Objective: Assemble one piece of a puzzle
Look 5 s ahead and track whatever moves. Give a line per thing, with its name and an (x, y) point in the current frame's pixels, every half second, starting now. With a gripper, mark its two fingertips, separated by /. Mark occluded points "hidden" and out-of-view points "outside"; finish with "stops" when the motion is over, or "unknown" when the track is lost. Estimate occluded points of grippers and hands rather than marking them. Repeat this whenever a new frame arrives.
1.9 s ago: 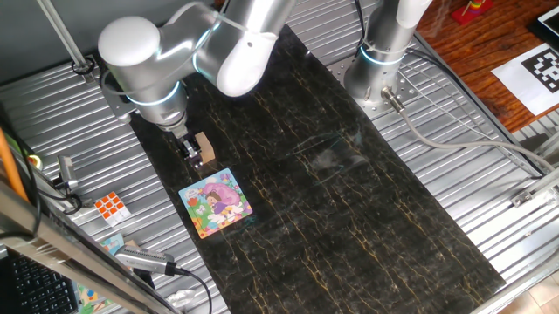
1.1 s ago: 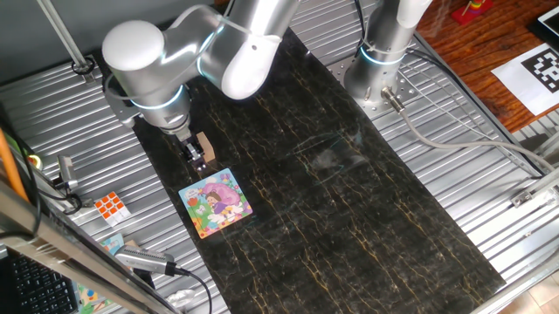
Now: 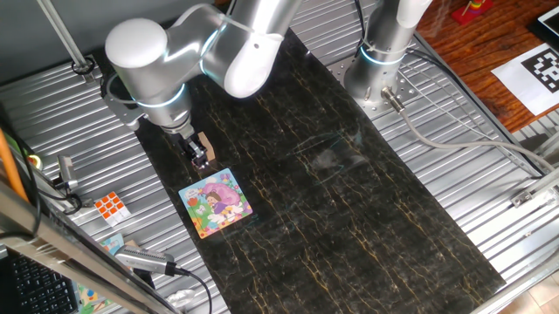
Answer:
gripper: (200, 165)/(189, 154) (201, 164)/(189, 155) (201, 163)/(188, 155) (201, 164)/(189, 155) (217, 175)/(205, 164) (227, 188)/(215, 178) (232, 189)/(216, 182) (238, 191)/(221, 188) stops

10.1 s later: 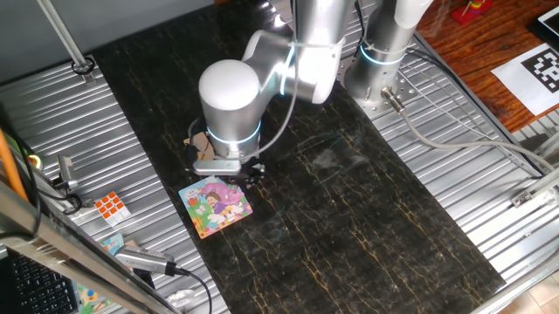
gripper: (249, 186)/(236, 185) (246, 185)/(240, 181) (240, 189)/(233, 181) (232, 197)/(225, 185) (231, 198)/(226, 187) (233, 201)/(228, 189) stops

